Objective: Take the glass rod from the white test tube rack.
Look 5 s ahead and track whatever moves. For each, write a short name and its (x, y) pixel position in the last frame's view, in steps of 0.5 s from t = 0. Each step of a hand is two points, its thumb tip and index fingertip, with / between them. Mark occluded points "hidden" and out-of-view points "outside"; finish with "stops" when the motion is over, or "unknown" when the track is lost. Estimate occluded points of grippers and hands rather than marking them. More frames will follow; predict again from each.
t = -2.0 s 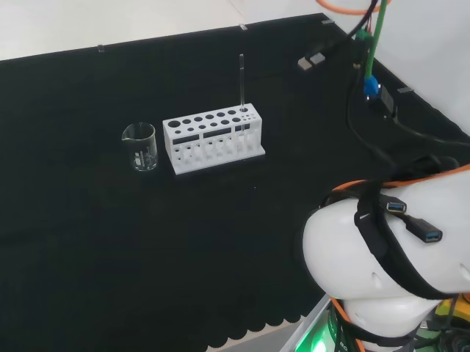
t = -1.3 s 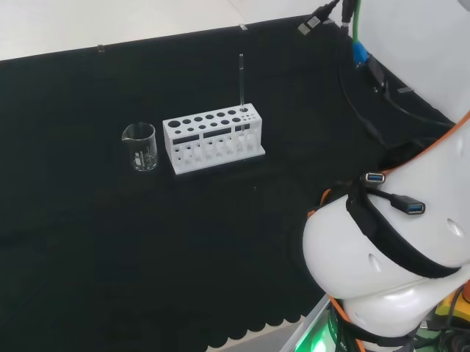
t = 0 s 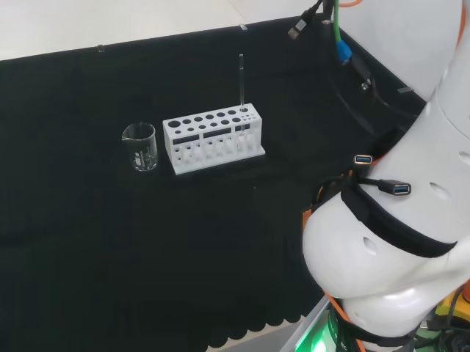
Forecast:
five-fingered robot hand: outside outside (248, 20)/(253, 12) (248, 14)/(253, 7) (241, 24)/(248, 16) (238, 29)/(245, 21) (235, 40)/(242, 31) (229, 49)/(237, 39) (224, 58)/(232, 47) (230, 59)/(235, 50) (239, 59)/(240, 52)

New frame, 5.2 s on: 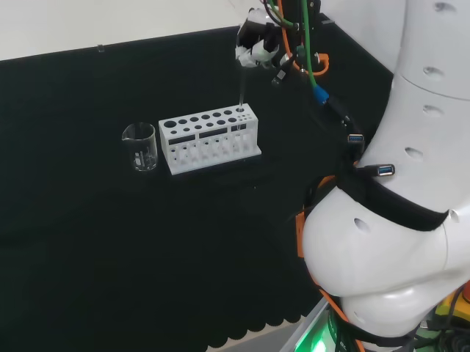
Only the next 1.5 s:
clear glass rod: (242, 99) (237, 76) (234, 57) (234, 48)
five-fingered robot hand: (242, 59)/(242, 53) (237, 40)/(237, 33) (234, 22)/(234, 15) (234, 11)/(234, 4)

